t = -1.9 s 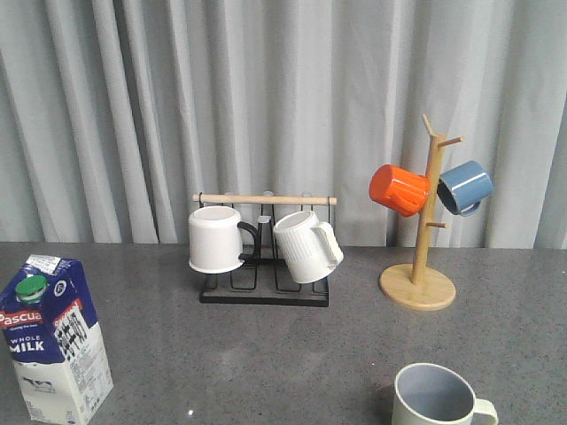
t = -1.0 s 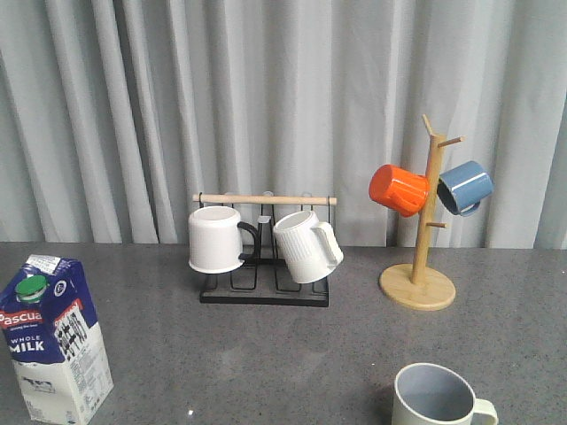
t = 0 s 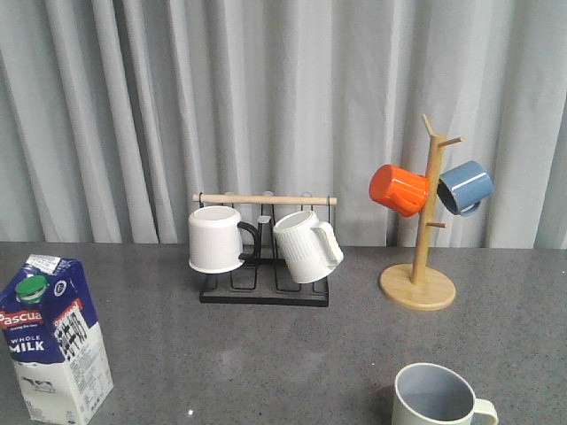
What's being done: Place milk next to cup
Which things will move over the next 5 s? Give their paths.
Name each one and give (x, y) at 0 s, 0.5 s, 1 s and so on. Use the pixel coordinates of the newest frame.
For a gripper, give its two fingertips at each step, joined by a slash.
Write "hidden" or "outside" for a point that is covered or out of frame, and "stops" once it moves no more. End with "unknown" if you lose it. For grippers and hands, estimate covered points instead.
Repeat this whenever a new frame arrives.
white HOME mug: (438, 417) (438, 417) (438, 417) (438, 417) (438, 417) (442, 409) (436, 388) (364, 332) (309, 357) (299, 377) (294, 380)
robot's right gripper: outside outside outside outside outside outside outside (412, 336)/(414, 335) (338, 363)/(340, 362) (325, 377)/(346, 370) (333, 372)/(355, 362)

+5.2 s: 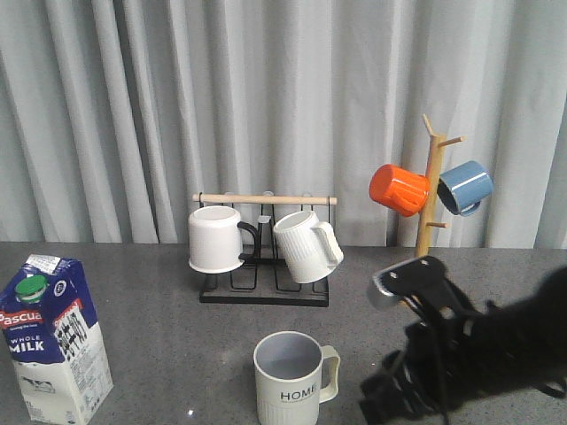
blue and white milk carton: (56, 341) (56, 341) (56, 341) (56, 341) (56, 341) (56, 341) (56, 341) (99, 324) (175, 316) (197, 350) (202, 357)
robot's left gripper: outside outside outside outside outside/(21, 240) (4, 266)/(49, 268) (23, 302)/(64, 303) (63, 295)/(88, 293) (152, 280)/(174, 279) (185, 321)/(209, 325) (184, 328)/(209, 333)
robot's right gripper: (363, 388)/(375, 381) outside outside outside stops

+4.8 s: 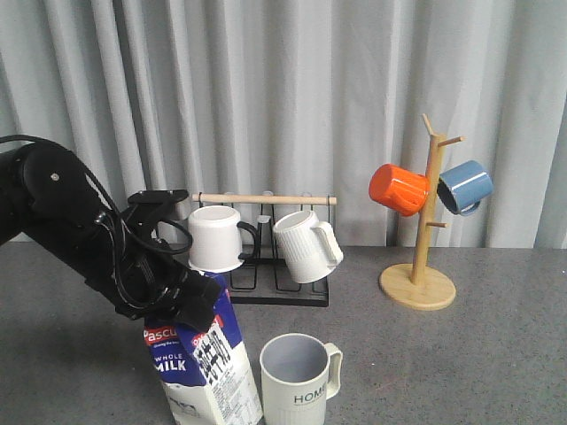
robot's left gripper: (185, 325)/(209, 329) (172, 338)/(211, 344) (147, 287)/(189, 293) (5, 196)/(6, 196) outside outside outside outside outside stops

